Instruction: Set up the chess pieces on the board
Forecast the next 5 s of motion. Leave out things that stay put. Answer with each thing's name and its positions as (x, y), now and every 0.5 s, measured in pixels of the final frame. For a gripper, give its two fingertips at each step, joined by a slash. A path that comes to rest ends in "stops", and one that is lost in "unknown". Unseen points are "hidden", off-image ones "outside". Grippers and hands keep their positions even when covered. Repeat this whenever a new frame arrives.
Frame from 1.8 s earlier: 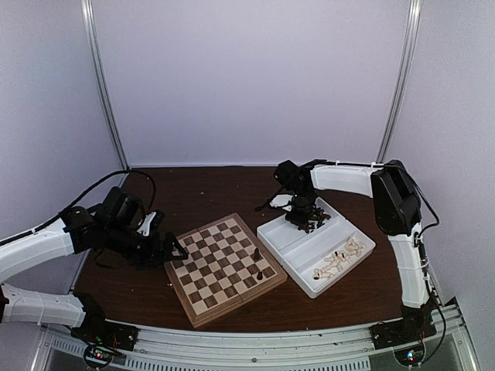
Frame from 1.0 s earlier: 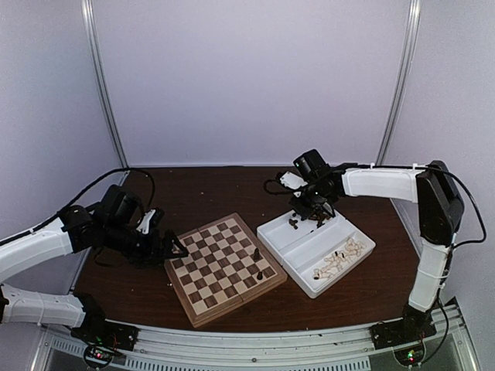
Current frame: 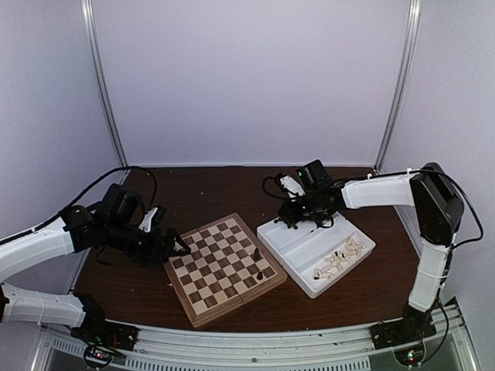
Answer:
dark chess piece: (278, 221) (275, 206) (266, 209) (256, 212) (245, 215) (240, 216) (240, 216) (239, 216) stops
dark brown pawn: hidden (282, 209) (275, 211) (265, 214) (256, 217) (251, 218) (251, 217) (250, 216) (249, 216) (248, 216) (252, 219)
dark brown pawn: hidden (285, 215) (278, 219) (269, 222) (261, 226) (257, 227) stops
robot's left gripper: (168, 260)/(190, 251) (192, 234)/(208, 231) (216, 198)/(224, 208) (232, 199)/(229, 213) (235, 211)/(231, 223) (235, 212)/(231, 223) (238, 218)/(235, 227) (239, 218)/(237, 226) (239, 217)/(237, 226) stops
robot's right gripper: (280, 214)/(282, 213) (278, 201)/(279, 200) (271, 201)/(272, 199) (251, 216)/(252, 214) (247, 208)/(248, 207) stops

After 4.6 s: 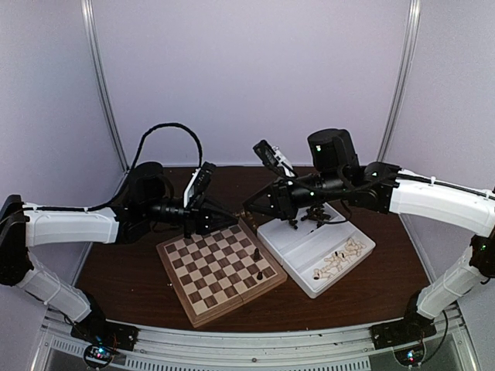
dark chess piece: (238, 215) (234, 216) (239, 232) (230, 251) (232, 261) (241, 264) (251, 268) stops
dark brown pawn: (248, 216) (253, 220) (277, 221) (301, 214) (313, 210) (317, 210) (322, 209) stops
dark brown pawn: (254, 226) (258, 230) (281, 229) (304, 221) (315, 217) (319, 217) stops
robot's left gripper: (238, 219)/(238, 222) (234, 221)/(233, 223) (235, 232)/(236, 234) (219, 257)/(220, 260) (233, 263)/(234, 266) (244, 267)/(245, 269) (245, 269)/(246, 271) (247, 268)/(248, 270) (248, 268)/(250, 272) (247, 265)/(252, 274) (235, 241)/(242, 252)
robot's right gripper: (244, 206)/(246, 205) (247, 210)/(248, 208) (270, 211)/(272, 209) (304, 200)/(307, 199) (315, 200)/(318, 199) (320, 199)/(322, 198) stops

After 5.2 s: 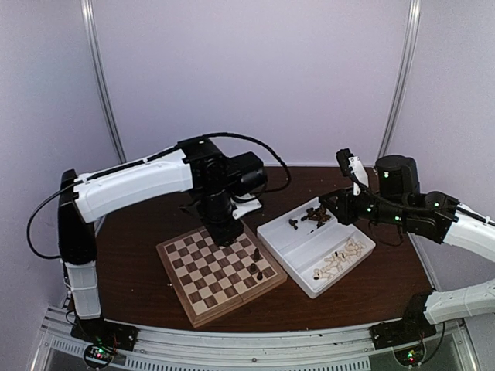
dark brown pawn: (321, 208) (296, 199) (267, 196) hidden hidden hidden hidden hidden hidden hidden (210, 283)
dark brown pawn: (323, 216) (296, 209) (267, 206) hidden hidden hidden hidden hidden hidden hidden (203, 286)
robot's left gripper: (220, 232)/(229, 246) (221, 217)/(235, 231) (249, 198)/(260, 211) (257, 205)/(263, 213) (259, 211)/(261, 213) (213, 249)/(216, 252) (192, 276)/(195, 278) (202, 284)/(206, 288) (199, 280)/(207, 287) (171, 258)/(184, 265) (155, 259)/(168, 266)
robot's right gripper: (320, 199)/(323, 198) (299, 193)/(301, 192) (262, 183)/(264, 183) (254, 186)/(256, 186) (258, 186)/(260, 185) (288, 180)/(290, 179) (287, 190)/(289, 189) (270, 233)/(273, 231) (256, 242)/(258, 241) (225, 265)/(227, 264) (202, 259)/(204, 258)

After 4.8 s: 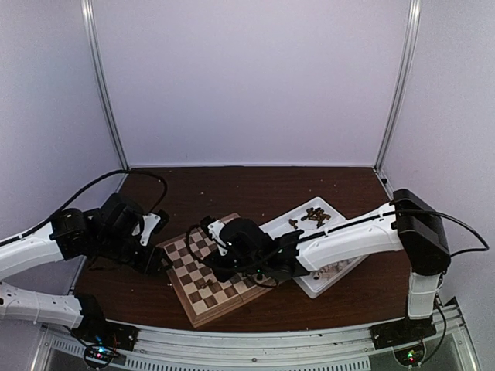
dark brown pawn: (203, 286) (203, 286) (203, 286) (203, 286) (201, 281) (201, 277) (200, 275) (200, 276) (200, 278) (202, 278) (207, 276)
robot's left gripper: (158, 258)/(172, 265) (152, 258)/(167, 265) (151, 260)/(166, 267) (153, 262)/(167, 269) (165, 264)/(176, 269) (172, 267)/(182, 271) (172, 269)/(181, 272) (172, 269)/(181, 272) (172, 270)/(181, 273) (173, 271)/(182, 273) (177, 266)/(186, 268)
robot's right gripper: (206, 260)/(209, 259) (201, 264)/(203, 262) (201, 268)/(208, 263) (205, 267)/(211, 263) (206, 267)/(212, 262) (208, 276)/(215, 270) (208, 283)/(215, 275) (208, 285)/(214, 278) (209, 285)/(213, 280) (209, 286)/(214, 280) (215, 284)/(218, 281)

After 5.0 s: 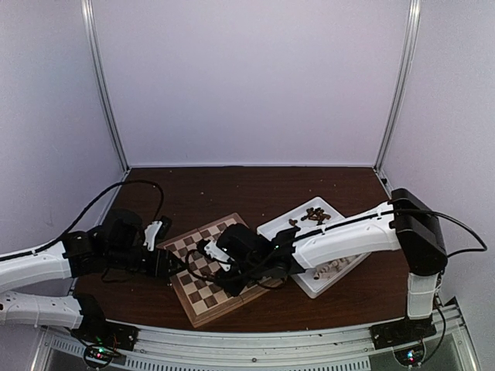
dark brown pawn: (215, 279) (219, 264) (225, 256) (221, 254) (219, 253) (218, 252) (221, 246) (223, 239) (221, 237) (218, 237) (216, 237)
dark brown pawn: (207, 276) (211, 260) (216, 252) (213, 250) (210, 250) (209, 250) (212, 244) (215, 239) hidden hidden (207, 236)
robot's left gripper: (177, 265)/(186, 267) (175, 237)/(179, 251) (205, 242)/(202, 273) (216, 240)/(214, 271) (219, 245)/(217, 265) (218, 250)/(218, 256) (219, 245)/(219, 252) (220, 236)/(221, 243) (220, 234)/(221, 240) (220, 233)/(221, 239) (216, 228)/(219, 250)
robot's right gripper: (216, 283)/(218, 280) (221, 265)/(223, 262) (233, 256)/(235, 254) (229, 258)/(231, 257) (222, 256)/(224, 255) (220, 255)/(222, 255) (219, 251)/(224, 251) (224, 235)/(228, 236) (221, 233)/(226, 234) (222, 235)/(227, 236) (224, 237)/(226, 237)

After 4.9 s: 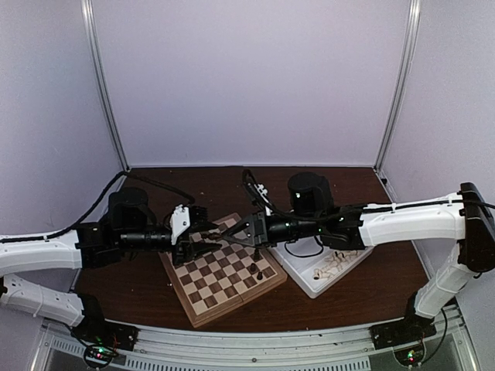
dark brown pawn: (216, 237) (218, 237) (219, 243) (218, 245) (232, 247) (263, 256) (274, 266) (271, 268) (270, 272) stops
dark brown pawn: (207, 236) (209, 238) (210, 244) (209, 246) (209, 246) (205, 246) (199, 245) stops
robot's left gripper: (218, 228)/(221, 246) (205, 235)/(209, 258) (209, 243)/(211, 254) (209, 241)/(211, 253) (210, 247)/(211, 249) (202, 246)/(203, 248) (195, 246)/(196, 249) stops
robot's right gripper: (224, 236)/(225, 237) (227, 238)/(229, 239) (227, 243)/(229, 243) (227, 244)/(229, 245) (231, 248)/(232, 248) (273, 256)/(276, 255) (278, 264)/(281, 262) (273, 265)/(276, 263) (272, 270)/(274, 268) (269, 270)/(272, 268) (267, 269)/(274, 264)

